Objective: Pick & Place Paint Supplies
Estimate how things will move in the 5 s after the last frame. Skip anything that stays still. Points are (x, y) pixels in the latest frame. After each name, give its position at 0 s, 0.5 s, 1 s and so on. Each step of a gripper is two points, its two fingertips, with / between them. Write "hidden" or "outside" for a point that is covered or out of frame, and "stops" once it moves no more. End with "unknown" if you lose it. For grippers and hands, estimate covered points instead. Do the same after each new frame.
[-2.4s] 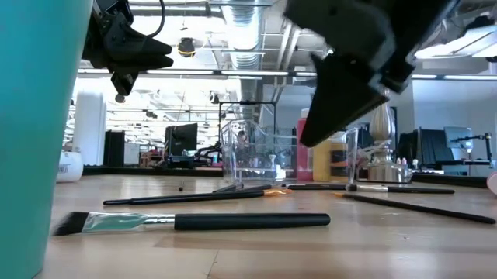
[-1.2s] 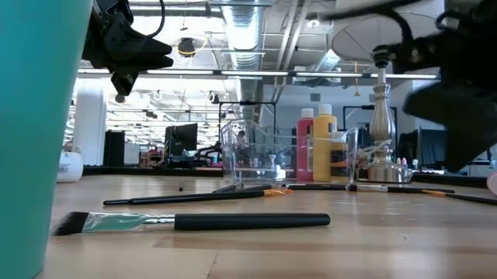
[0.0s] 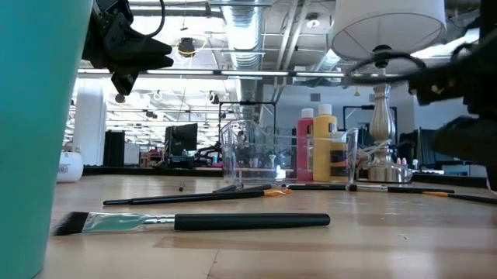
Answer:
thin black paintbrush with pointed orange tip: (470, 198) (452, 199) (429, 203) (419, 207) (413, 208) (388, 203) (360, 198) (327, 195) (314, 193) (309, 193) (309, 193)
robot's right gripper: outside (466, 199)/(466, 199) (414, 168)/(414, 168) outside outside (446, 205)/(446, 205) (389, 165)/(389, 165) (302, 116)/(302, 116) (277, 44)/(277, 44) (279, 92)/(279, 92) (254, 95)/(254, 95)

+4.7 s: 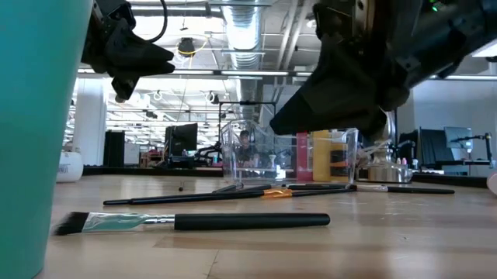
robot's left gripper: (175, 58)/(175, 58) (174, 57)/(174, 57) (173, 55)/(173, 55) (168, 49)/(168, 49) outside outside outside outside outside (168, 27)/(168, 27) (180, 49)/(180, 49)
robot's right gripper: (276, 128)/(276, 128) (246, 93)/(246, 93) (243, 96)/(243, 96) (236, 109)/(236, 109) (236, 109)/(236, 109) (241, 116)/(241, 116) (235, 112)/(235, 112) (242, 126)/(242, 126) (247, 134)/(247, 134) (279, 113)/(279, 113) (306, 70)/(306, 70)

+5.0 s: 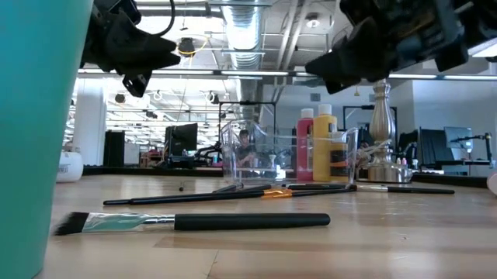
thin black paintbrush with pointed orange tip: (309, 193) (309, 193) (309, 193) (309, 193) (309, 193) (312, 193) (317, 194) (320, 194) (323, 194) (324, 185) (312, 121)
black paintbrush with silver ferrule: (401, 189) (401, 189) (401, 189) (401, 189) (401, 189) (399, 189) (395, 189) (391, 188) (388, 188) stops
robot's left gripper: (180, 49)/(180, 49) (194, 33)/(194, 32) (197, 28)/(197, 28) (202, 45)/(202, 45) (202, 43)/(202, 43) stops
robot's right gripper: (306, 70)/(306, 70) (292, 99)/(292, 99) (323, 106)/(316, 109) (317, 111)/(302, 115) (304, 169)/(288, 173) (287, 193)/(278, 192) (290, 196)/(281, 195) (293, 202)/(284, 201) (288, 206)/(288, 206) (275, 181)/(275, 181) (260, 95)/(260, 95)

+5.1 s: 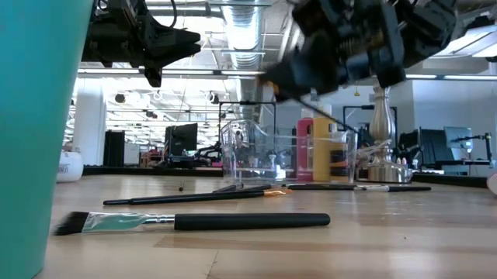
thin black paintbrush with pointed orange tip: (309, 106) (308, 16) (264, 5) hidden hidden hidden hidden hidden hidden hidden hidden
robot's left gripper: (202, 39)/(202, 39) (202, 41)/(202, 41) (202, 54)/(202, 54) (182, 93)/(182, 93) (167, 74)/(167, 74) (140, 56)/(140, 56) (130, 66)/(130, 66) stops
robot's right gripper: (258, 73)/(258, 73) outside outside outside outside stops

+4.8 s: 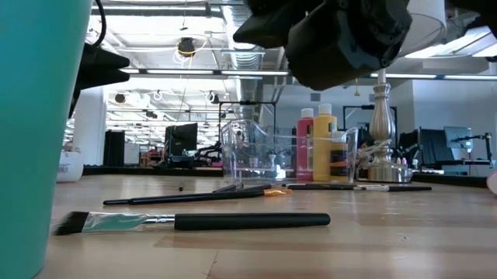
robot's left gripper: (131, 64)/(131, 64) (131, 64)/(131, 64) (131, 64)/(131, 64) (131, 62)/(131, 62) (124, 50)/(124, 50) (123, 29)/(123, 28) (123, 29)/(123, 29) (137, 41)/(137, 41) (167, 61)/(167, 61) (183, 66)/(183, 66) (184, 75)/(184, 75)
robot's right gripper: outside outside outside outside outside outside outside outside outside (335, 30)/(326, 40) (315, 88)/(309, 93)

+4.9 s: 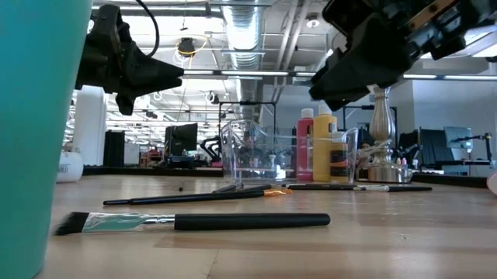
black paintbrush with copper ferrule: (196, 197) (196, 197) (196, 197) (196, 197) (196, 197) (196, 197) (196, 197) (195, 197) (193, 197) (199, 199) (206, 200)
small dark paintbrush: (228, 189) (228, 189) (228, 189) (228, 189) (228, 189) (228, 189) (228, 189) (228, 189) (228, 189) (218, 189) (209, 188)
small dark paintbrush: (258, 188) (258, 188) (258, 188) (258, 188) (258, 188) (258, 188) (258, 188) (258, 188) (258, 188) (253, 188) (247, 187)
robot's left gripper: (184, 73)/(184, 73) (182, 80)/(182, 79) (183, 82)/(183, 82) (171, 88)/(171, 88) (157, 97)/(157, 97) (165, 107)/(165, 107) (145, 121)/(145, 120) (146, 153)/(146, 153) (147, 138)/(147, 138) (150, 134)/(150, 133) (144, 129)/(144, 129)
robot's right gripper: (318, 87)/(312, 93) (320, 36)/(312, 45) (291, 83)/(281, 92) (276, 146)/(270, 150) (280, 165)/(276, 166) (280, 181)/(280, 181) (275, 180)/(275, 180) (285, 188)/(285, 188) (280, 192)/(280, 192) (256, 200)/(256, 200) (243, 190)/(243, 190)

